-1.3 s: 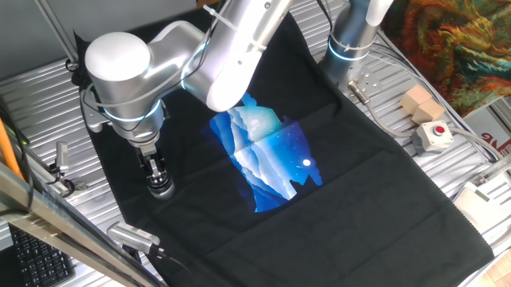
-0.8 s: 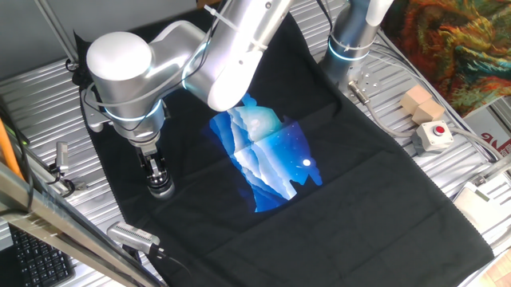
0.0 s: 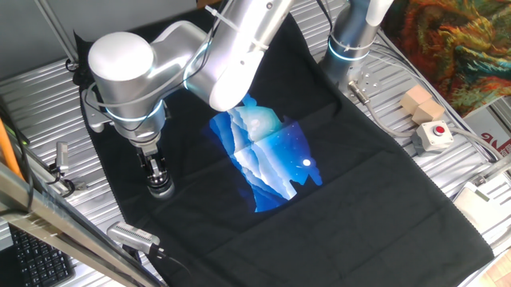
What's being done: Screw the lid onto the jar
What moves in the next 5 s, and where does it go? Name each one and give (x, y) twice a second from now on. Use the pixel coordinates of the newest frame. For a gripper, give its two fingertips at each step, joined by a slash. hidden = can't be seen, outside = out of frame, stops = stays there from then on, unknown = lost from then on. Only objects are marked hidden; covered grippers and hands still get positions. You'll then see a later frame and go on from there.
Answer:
gripper: (157, 177)/(154, 170) (156, 178)/(154, 171) (157, 179)/(153, 168) (159, 183)/(151, 164) (160, 182)/(151, 164) (160, 182)/(150, 165) (162, 182)/(148, 165) (165, 184)/(144, 160) stops

